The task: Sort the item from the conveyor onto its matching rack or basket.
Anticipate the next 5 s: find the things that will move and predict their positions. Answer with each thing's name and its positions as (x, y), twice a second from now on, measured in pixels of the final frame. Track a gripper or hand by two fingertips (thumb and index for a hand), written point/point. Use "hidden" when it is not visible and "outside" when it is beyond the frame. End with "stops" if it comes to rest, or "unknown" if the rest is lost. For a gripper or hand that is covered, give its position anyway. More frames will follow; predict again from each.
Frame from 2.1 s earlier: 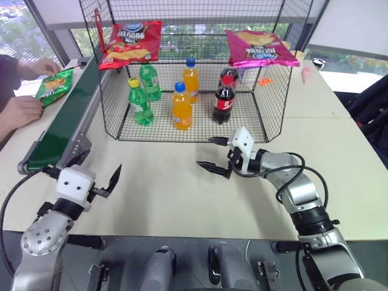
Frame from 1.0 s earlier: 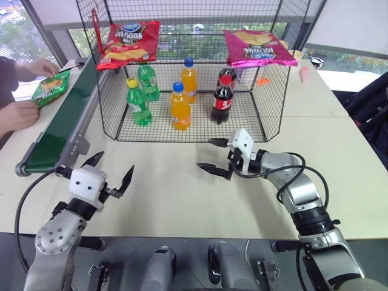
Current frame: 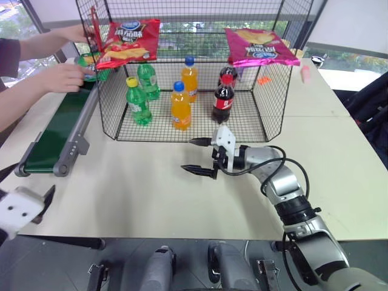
green chip bag: (93, 67) (80, 83) (69, 103) (57, 129) (49, 145) (49, 147) (49, 145) (47, 142) (38, 139) (30, 137) (25, 125)
left gripper: (19, 162)/(55, 185) (0, 180)/(25, 202) (0, 175)/(23, 196) (5, 166)/(31, 186) (13, 165)/(36, 183) (13, 163)/(35, 180) (12, 159)/(32, 176) (13, 155)/(25, 169) outside outside outside
right gripper: (188, 141)/(180, 166) (186, 140)/(178, 165) (187, 139)/(178, 164) (189, 139)/(180, 163) (190, 139)/(182, 163) (191, 138)/(183, 162) (192, 137)/(183, 162) (192, 136)/(183, 162) (190, 135)/(182, 161) (188, 133)/(180, 159) (185, 128)/(176, 154)
hand on the left: (95, 43)/(99, 39) (45, 60)/(52, 53) (28, 96)/(35, 91) (22, 95)/(28, 87) outside outside outside outside outside outside outside
hand on the right: (87, 73)/(96, 73) (21, 109)/(30, 103) (16, 114)/(24, 106) (15, 110)/(21, 100) outside outside outside outside outside outside outside

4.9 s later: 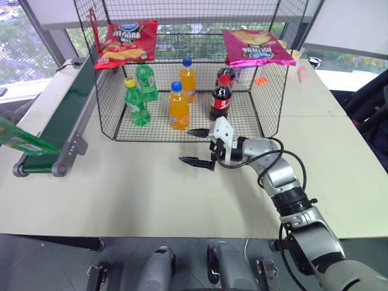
green chip bag: (21, 137) (43, 78) (69, 54) (97, 46) (98, 47) (97, 52) (136, 41) (174, 30) (195, 23) (200, 21) (204, 19)
left gripper: outside outside (25, 8)/(32, 18) (58, 7)/(64, 16) (56, 6)/(62, 16) (47, 19)/(62, 30) (37, 37)/(53, 40) (27, 54)/(44, 50) (29, 62)/(47, 55) (38, 65)/(55, 57) (47, 67)/(63, 60)
right gripper: (186, 132)/(178, 158) (180, 111)/(166, 138) (168, 94)/(149, 123) (153, 82)/(132, 115) (137, 87)/(134, 92) (147, 79)/(144, 83) (177, 56)/(174, 60) (206, 33)/(204, 37) (218, 21)/(216, 25) (213, 19)/(212, 22) (209, 16)/(208, 20)

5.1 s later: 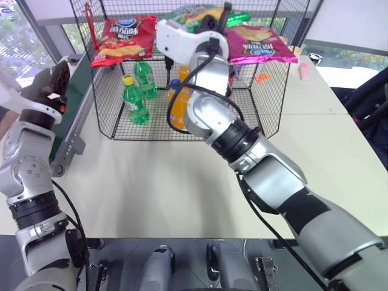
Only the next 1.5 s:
green chip bag: (205, 19) (212, 38) (194, 42) (194, 42)
left gripper: (48, 68)/(65, 60) (53, 61)/(72, 53) stops
right gripper: (208, 16)/(207, 19) (213, 33)/(212, 38) (190, 34)/(189, 42) (183, 27)/(170, 64)

